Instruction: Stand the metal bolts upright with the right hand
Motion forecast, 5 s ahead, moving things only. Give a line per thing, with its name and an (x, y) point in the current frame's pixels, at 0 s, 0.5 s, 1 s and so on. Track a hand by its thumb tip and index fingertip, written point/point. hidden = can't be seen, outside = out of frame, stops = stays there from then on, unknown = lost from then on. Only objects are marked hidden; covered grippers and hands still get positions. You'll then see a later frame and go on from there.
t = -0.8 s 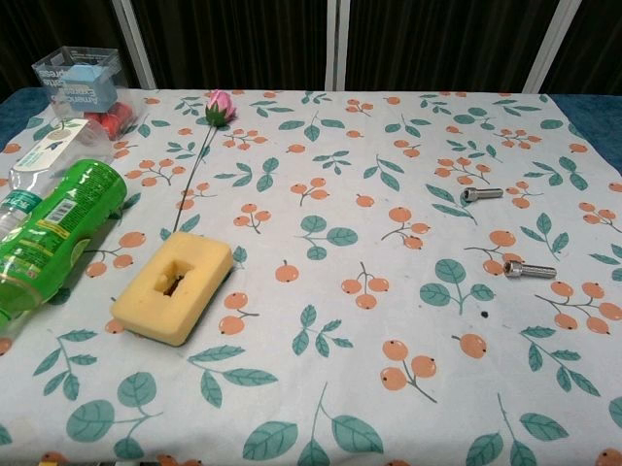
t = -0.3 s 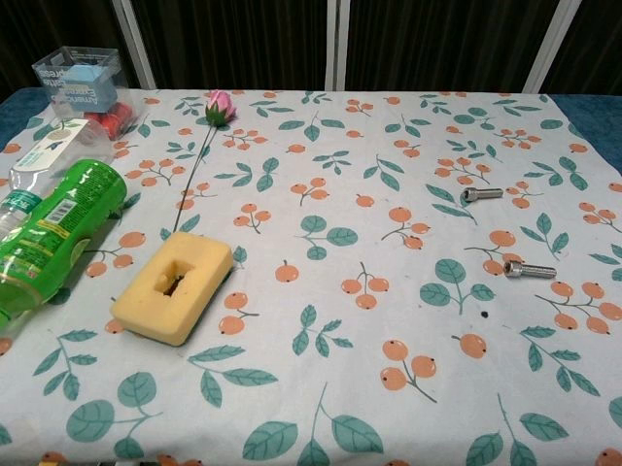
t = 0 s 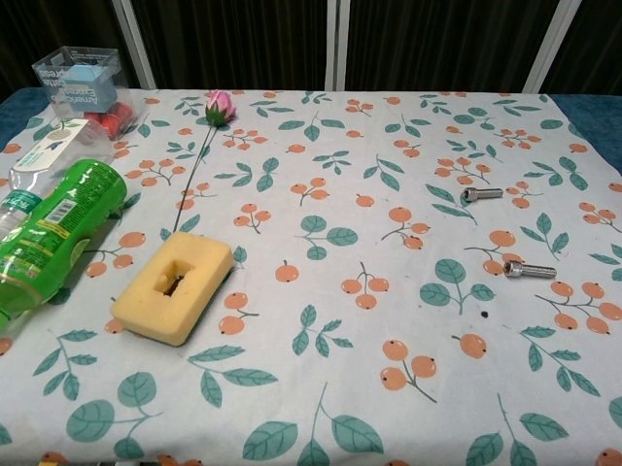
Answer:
silver metal bolt: (482, 194) (482, 194) (482, 194) (483, 194) (485, 188) (475, 159) (466, 158) stops
right robot hand: outside (535, 179)/(511, 156) (514, 190)/(496, 174) (497, 198)/(485, 188) (496, 186)/(486, 180) (485, 150)/(476, 146) (475, 149)/(464, 146) (475, 152)/(458, 145) (503, 130)/(477, 110) (553, 215)/(529, 186) (553, 253)/(534, 233)

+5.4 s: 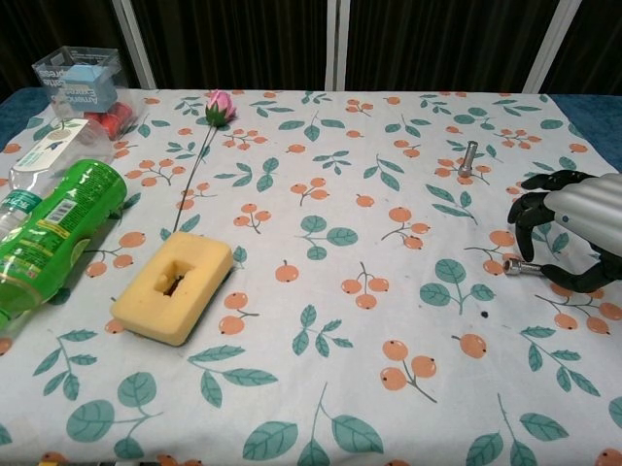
silver metal bolt: (529, 268) (528, 269) (529, 270) (530, 250) (517, 203) (495, 200) (491, 214) hidden (493, 220) stops
right robot hand: (542, 269)/(528, 259) (542, 280)/(527, 259) (546, 277)/(533, 261) (544, 248)/(532, 240) (529, 194)/(516, 189) (505, 189)/(492, 185) (501, 204)/(487, 199) (504, 210)/(489, 206) (507, 211)/(488, 209) (514, 212)/(485, 212) (516, 205)/(472, 189)

